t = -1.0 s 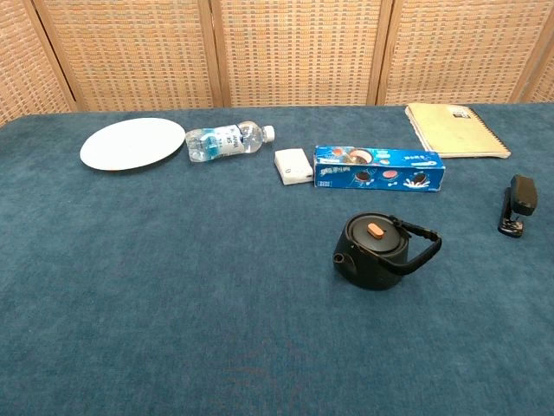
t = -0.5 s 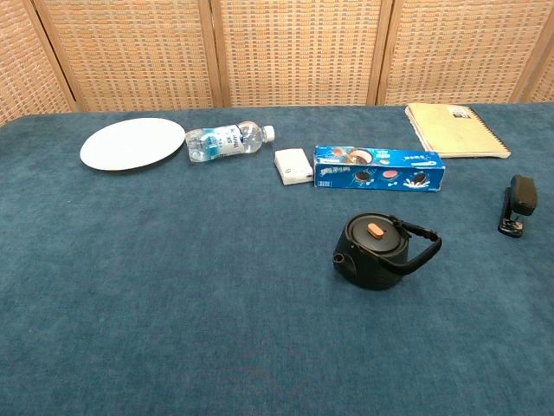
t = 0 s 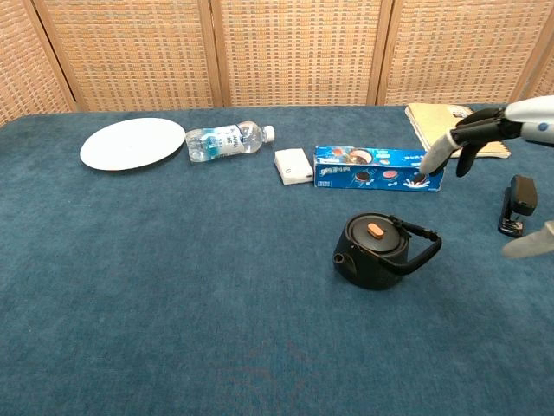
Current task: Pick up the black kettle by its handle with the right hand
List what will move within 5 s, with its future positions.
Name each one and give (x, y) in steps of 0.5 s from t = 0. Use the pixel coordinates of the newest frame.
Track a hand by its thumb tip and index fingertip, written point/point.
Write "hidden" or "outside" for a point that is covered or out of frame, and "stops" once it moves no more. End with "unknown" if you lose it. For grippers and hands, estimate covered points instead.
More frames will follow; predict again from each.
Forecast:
black kettle: (377, 250) (377, 250) (377, 250) (377, 250) (377, 250) (377, 251) (378, 256) (376, 257) (381, 257) (387, 252) (403, 233)
right robot hand: (504, 251)/(422, 171) (427, 271)/(365, 206) (416, 290)/(364, 236) (435, 300)/(384, 251) (443, 314)/(393, 262) (447, 326)/(400, 281) (440, 328)/(427, 293) (409, 309)/(435, 255) (390, 282)/(425, 229) (380, 265)/(429, 215) (377, 231)/(433, 186)

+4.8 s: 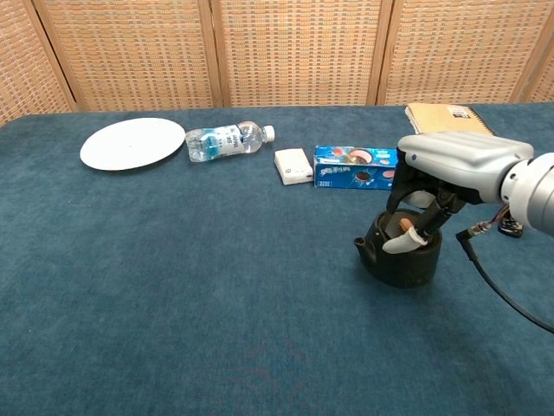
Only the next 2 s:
black kettle: (403, 242) (403, 219) (409, 195) (415, 180) (418, 173)
right robot hand: (384, 248)/(435, 201) (366, 205)/(430, 163) (373, 169)/(431, 141) (381, 150)/(434, 130) (379, 142)/(435, 122)

